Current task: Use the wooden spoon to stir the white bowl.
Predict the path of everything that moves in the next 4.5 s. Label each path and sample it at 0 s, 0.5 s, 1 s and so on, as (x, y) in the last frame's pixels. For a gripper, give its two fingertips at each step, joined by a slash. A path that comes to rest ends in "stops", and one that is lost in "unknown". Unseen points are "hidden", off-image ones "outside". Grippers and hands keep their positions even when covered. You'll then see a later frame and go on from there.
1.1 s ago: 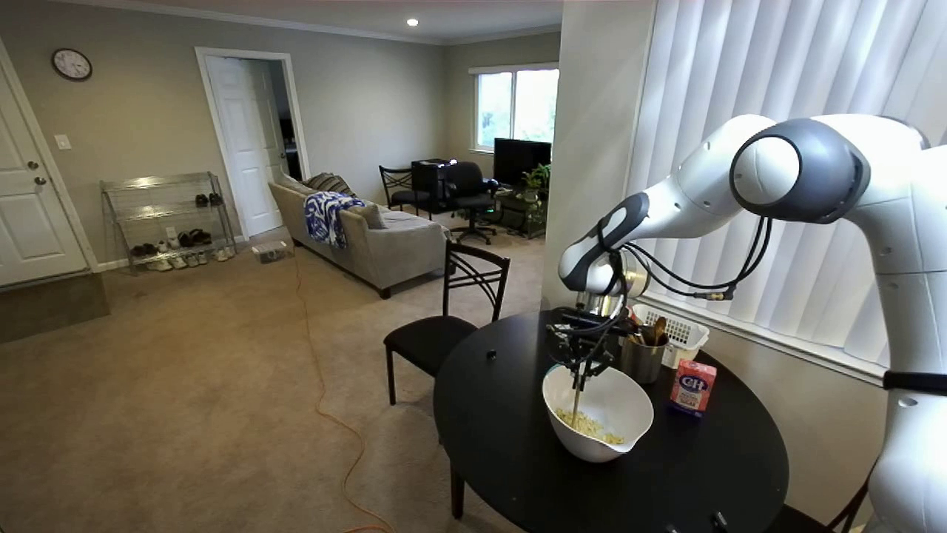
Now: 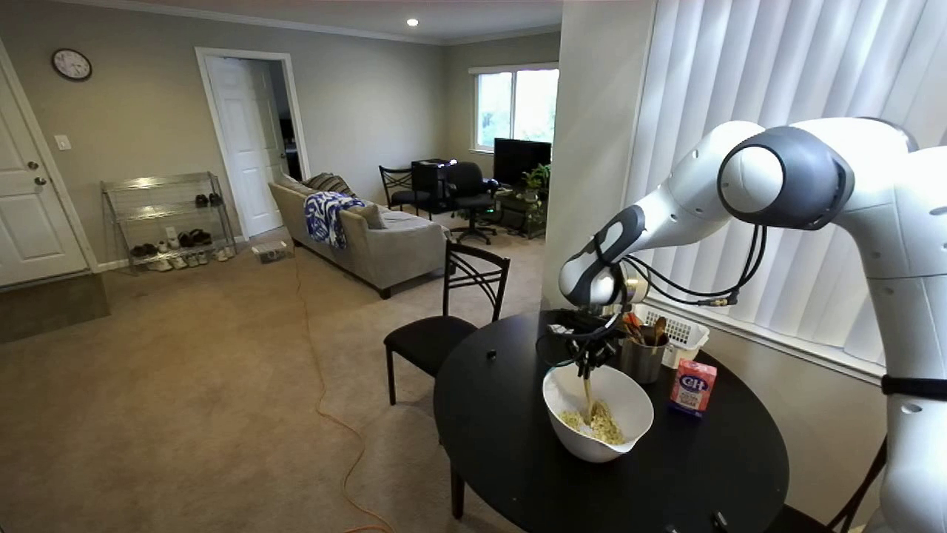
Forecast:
wooden spoon: (589, 395) (601, 406) (594, 411) (579, 406) (567, 396) (572, 391) (586, 392) (603, 399) (605, 410) (583, 409)
gripper: (586, 377)/(582, 376) (596, 383)/(592, 382) (593, 390)/(588, 389) (577, 385)/(573, 384) (566, 373)/(562, 371) (570, 370)/(566, 368) (582, 374)/(578, 372) (598, 379)/(594, 378) (595, 386)/(591, 385) (579, 387)/(575, 386)

